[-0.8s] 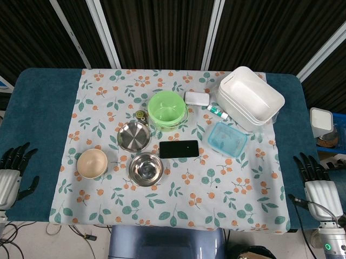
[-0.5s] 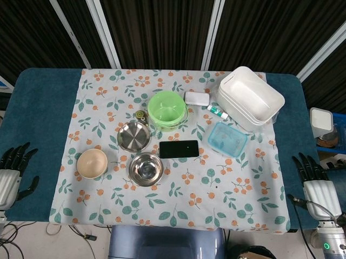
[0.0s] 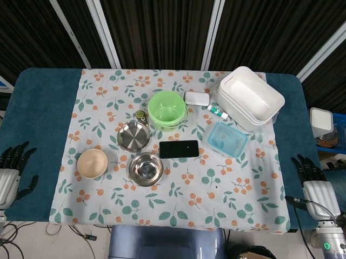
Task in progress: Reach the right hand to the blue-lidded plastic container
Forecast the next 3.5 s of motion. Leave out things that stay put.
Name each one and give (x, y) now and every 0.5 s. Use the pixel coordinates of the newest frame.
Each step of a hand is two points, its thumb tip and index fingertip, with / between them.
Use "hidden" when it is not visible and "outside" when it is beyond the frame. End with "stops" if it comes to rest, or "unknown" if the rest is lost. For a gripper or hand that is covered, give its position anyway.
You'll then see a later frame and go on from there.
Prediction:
left robot hand: (36, 176)/(36, 149) (36, 176)/(36, 149) (34, 176)/(33, 149) (33, 176)/(31, 148) (32, 176)/(30, 148) stops
right robot hand: (285, 197)/(291, 158) (272, 194)/(282, 156) (256, 176)/(268, 142) (243, 166)/(255, 135) (235, 163)/(247, 133) (230, 161)/(243, 130) (227, 156)/(242, 127) (225, 151)/(239, 126)

